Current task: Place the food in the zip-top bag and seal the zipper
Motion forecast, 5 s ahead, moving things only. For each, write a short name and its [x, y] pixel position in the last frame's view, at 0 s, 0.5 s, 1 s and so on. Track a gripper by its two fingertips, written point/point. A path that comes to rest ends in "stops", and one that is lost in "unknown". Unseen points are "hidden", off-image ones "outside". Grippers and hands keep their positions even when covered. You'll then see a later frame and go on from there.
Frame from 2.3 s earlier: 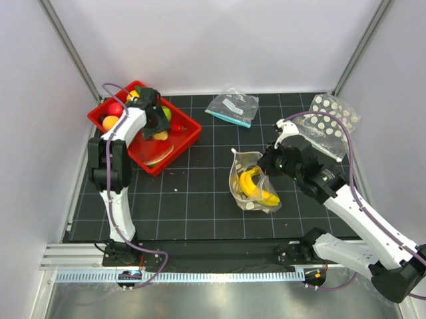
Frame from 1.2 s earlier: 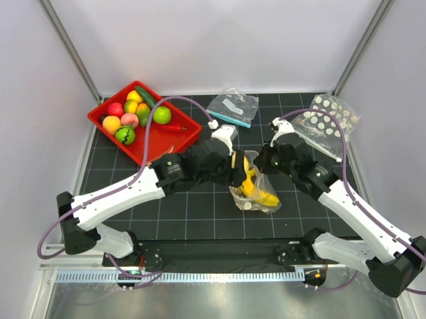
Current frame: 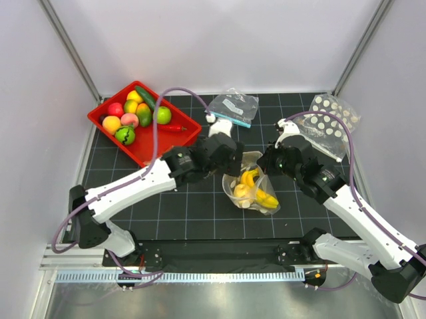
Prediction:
small green striped watermelon: [124, 135] [124, 135] hidden hidden [126, 135] [128, 134] [135, 129] [156, 132] [201, 152] [231, 165] [238, 170]
robot's left gripper: [213, 159]/[238, 164] [154, 139]/[177, 128] [133, 120]/[155, 109] [129, 134]/[150, 130] [118, 132]/[138, 131] [120, 137]/[136, 136] [126, 130]/[142, 124] [150, 138]/[162, 126] [190, 149]/[202, 142] [227, 174]/[244, 177] [229, 169]/[247, 173]

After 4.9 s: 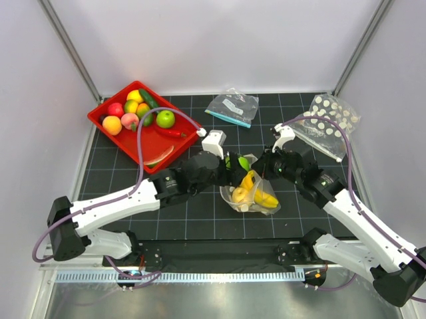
polka-dot zip-top bag: [250, 186] [250, 186] [250, 187] [250, 187] [248, 187] [246, 187] [243, 185] [230, 173] [227, 168] [229, 167] [233, 167]
yellow banana bunch: [256, 191] [257, 191] [257, 191] [257, 193] [257, 195] [257, 195] [254, 194] [241, 184] [237, 178] [239, 176] [244, 173]
pale yellow round toy food: [241, 196] [242, 197] [243, 197] [243, 196] [242, 197] [240, 197] [238, 196] [224, 185] [222, 180] [224, 178] [230, 175]
small green striped watermelon: [238, 166] [239, 185] [244, 181] [245, 175] [244, 174] [241, 175] [238, 174] [225, 163] [220, 157] [221, 156] [224, 155]
robot's left gripper: [227, 168]/[245, 172] [225, 168]/[250, 173] [219, 169]/[243, 176] [221, 155]/[237, 161] [231, 154]/[233, 154] [219, 153]/[234, 160] [228, 166]/[228, 166] [214, 154]/[214, 154] [210, 150]/[210, 150] [207, 147]/[207, 147] [207, 146]/[207, 146]
robot's right gripper: [253, 166]/[253, 166] [253, 166]/[254, 166] [254, 167]/[255, 167] [255, 168]/[256, 168] [254, 167]/[255, 167] [250, 167]/[251, 167] [248, 167]/[249, 167] [243, 167]/[258, 166] [230, 172]/[242, 169] [233, 173]/[235, 173] [251, 167]/[251, 167]

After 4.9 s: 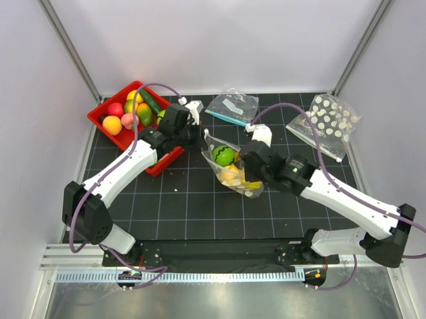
polka-dot zip-top bag: [233, 167] [234, 167] [231, 168] [230, 168] [234, 168] [237, 171] [252, 180] [261, 184] stops
yellow banana bunch: [244, 173] [244, 173] [239, 177] [238, 177] [243, 177] [248, 178] [264, 184] [274, 188] stops
pale yellow round toy food: [230, 175] [230, 174] [227, 177] [226, 178] [230, 180] [233, 181] [252, 189] [259, 194] stops
small green striped watermelon: [224, 156] [224, 154] [223, 155] [222, 154] [227, 156] [230, 158] [244, 169] [253, 174] [252, 174] stops
robot's left gripper: [207, 147]/[207, 147] [207, 144]/[207, 144] [208, 146]/[208, 146] [210, 147]/[210, 147] [216, 152]/[216, 152] [219, 154]/[220, 154] [197, 140]/[215, 144] [159, 137]/[176, 126] [153, 143]/[164, 127] [156, 142]/[166, 128] [163, 136]/[164, 135]
robot's right gripper: [247, 170]/[247, 170] [255, 170]/[255, 170] [245, 177]/[258, 174] [243, 171]/[257, 167] [246, 161]/[254, 159] [252, 157]/[252, 157] [271, 158]/[272, 158] [271, 161]/[271, 161] stops

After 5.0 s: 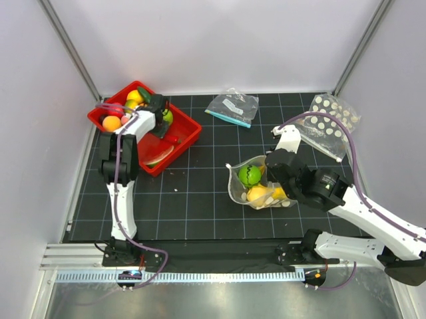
yellow banana bunch: [272, 185] [272, 185] [272, 185] [270, 187] [269, 190] [268, 193] [269, 190] stops
pale yellow round toy food: [258, 195] [257, 195] [256, 195] [254, 196] [250, 196] [247, 197] [253, 201] stops
small green striped watermelon: [250, 175] [249, 175] [248, 175] [247, 175] [247, 175] [248, 176] [243, 183] [246, 180] [246, 181] hidden [244, 179]
red chili pepper: [166, 136] [166, 143] [187, 155] [220, 168] [236, 167] [243, 161] [237, 152] [244, 165] [240, 172] hidden [239, 164]
robot's left gripper: [163, 136]/[164, 135] [159, 141]/[160, 138] [183, 152]/[185, 150] [220, 171]/[224, 171] [236, 172]/[239, 173] [241, 161]/[245, 162] [235, 152]/[239, 153] [237, 168]/[241, 171] [228, 176]/[231, 180] [230, 183]/[232, 186] [225, 170]/[228, 173]
robot's right gripper: [270, 162]/[271, 162] [269, 162]/[270, 162] [268, 162]/[268, 162] [263, 163]/[263, 163] [263, 165]/[263, 165] [262, 165]/[262, 165] [262, 164]/[262, 164] [265, 164]/[265, 164] stops

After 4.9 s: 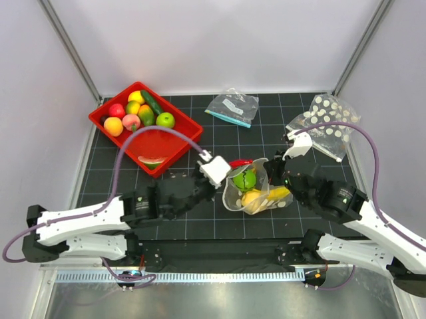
polka-dot zip-top bag: [257, 188] [258, 188] [262, 189] [266, 187] [259, 187] stops
small green striped watermelon: [244, 179] [246, 179] [250, 178] [257, 176] [252, 176] stops
red chili pepper: [236, 164] [258, 162] [258, 159] [266, 184] [262, 182] [260, 183] stops
robot's left gripper: [225, 170]/[228, 174] [256, 166]/[259, 169] [256, 155]/[259, 158] [246, 155]/[263, 165] [217, 149]/[242, 157] [163, 146]/[188, 141] [153, 131]/[176, 121] [155, 122]/[176, 114] [154, 131]/[173, 126] [151, 130]/[170, 126] [152, 127]/[168, 123]

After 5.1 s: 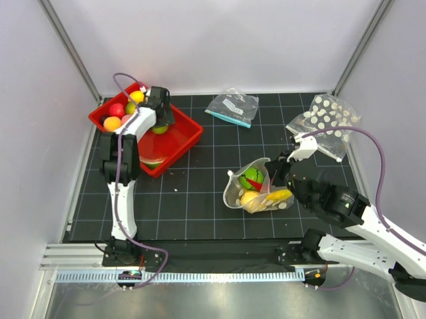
polka-dot zip-top bag: [257, 188] [257, 188] [257, 188] [260, 189] [268, 190] [269, 191] [263, 188] [242, 180] [224, 169] [219, 166] [216, 164]
yellow banana bunch: [274, 193] [274, 193] [272, 193] [276, 194] [282, 196] [286, 197] [278, 195] [246, 187] [213, 173] [206, 171] [201, 170]
pale yellow round toy food: [251, 201] [250, 201] [250, 201] [253, 202] [261, 202] [266, 204] [260, 201] [237, 189] [210, 176] stops
small green striped watermelon: [251, 178] [251, 178] [251, 176] [256, 176] [265, 175] [265, 179] [260, 176] [245, 168] [222, 158] [216, 158] [212, 158]
red chili pepper: [258, 185] [258, 185] [258, 188] [265, 190] [274, 190] [274, 191] [267, 188] [249, 180] [234, 168] [232, 164] [231, 161]
green apple: [159, 125] [185, 132] [232, 177] [253, 177] [260, 179] [251, 196] [246, 194] [229, 183] [227, 178] [224, 172] [222, 167]
robot's left gripper: [152, 128]/[168, 123] [178, 133]/[195, 126] [227, 174]/[245, 180] [243, 173]/[263, 183] [248, 170]/[272, 181] [228, 164]/[252, 174] [232, 172]/[243, 177] [225, 156]/[225, 156] [217, 147]/[217, 147] [205, 144]/[205, 144] [203, 146]/[203, 146]
robot's right gripper: [267, 163]/[267, 163] [267, 163]/[267, 163] [262, 164]/[262, 164] [267, 165]/[267, 165] [275, 166]/[275, 166] [276, 167]/[276, 167] [275, 167]/[275, 167] [261, 168]/[271, 167] [241, 178]/[257, 174] [240, 178]/[252, 175] [241, 170]/[251, 169]

